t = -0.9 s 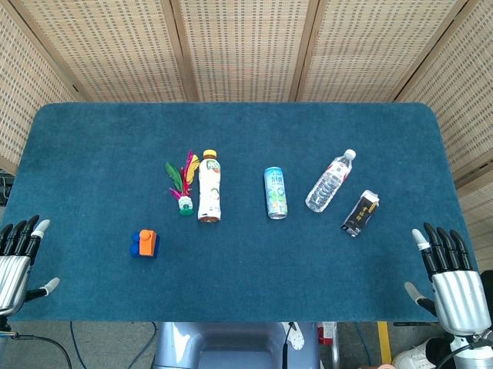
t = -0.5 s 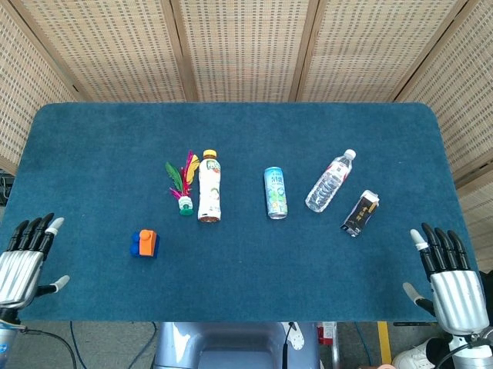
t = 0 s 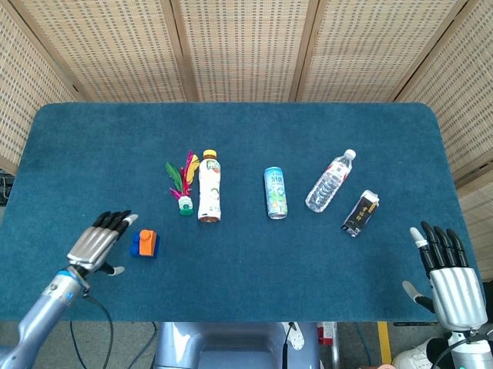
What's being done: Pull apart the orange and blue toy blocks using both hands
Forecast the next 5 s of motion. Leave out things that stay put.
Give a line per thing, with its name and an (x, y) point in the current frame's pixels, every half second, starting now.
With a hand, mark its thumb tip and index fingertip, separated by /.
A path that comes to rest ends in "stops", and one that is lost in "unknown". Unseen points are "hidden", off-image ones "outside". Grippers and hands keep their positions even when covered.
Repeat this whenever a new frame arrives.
orange toy block: (147, 242) (147, 242) (147, 242) (145, 240) (149, 224) (166, 202) (213, 195) (241, 194) (246, 196) stops
blue toy block: (145, 245) (145, 245) (145, 245) (144, 243) (153, 228) (182, 208) (227, 204) (256, 203) (262, 204) stops
left robot hand: (122, 269)/(136, 216) (142, 261)/(156, 212) (147, 258)/(158, 222) (148, 254)/(152, 227) (153, 238)/(153, 210) (170, 215)/(168, 186) (214, 206)/(215, 180) (240, 203)/(243, 179) (245, 204)/(248, 182) stops
right robot hand: (404, 283)/(411, 229) (403, 282)/(411, 228) (403, 281)/(411, 228) (403, 281)/(411, 226) (401, 280)/(409, 225) (391, 272)/(396, 218) (368, 251)/(369, 195) (331, 238)/(329, 181) (298, 233)/(289, 178) (280, 229)/(267, 185) (274, 225)/(262, 189)

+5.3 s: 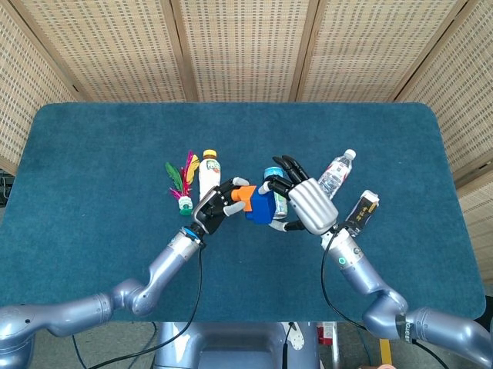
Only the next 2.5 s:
orange toy block: (244, 197) (242, 196) (239, 194) (197, 176) (160, 173) (186, 204)
blue toy block: (260, 205) (259, 204) (261, 202) (290, 198) (317, 211) (282, 271)
left robot hand: (244, 204)/(247, 184) (242, 202)/(245, 183) (238, 201)/(241, 183) (196, 182)/(198, 164) (167, 186)/(163, 161) (129, 194)/(112, 138)
right robot hand: (270, 223)/(260, 191) (267, 222)/(259, 190) (269, 220)/(261, 188) (300, 215)/(292, 184) (327, 224)/(310, 179) (341, 231)/(335, 172)

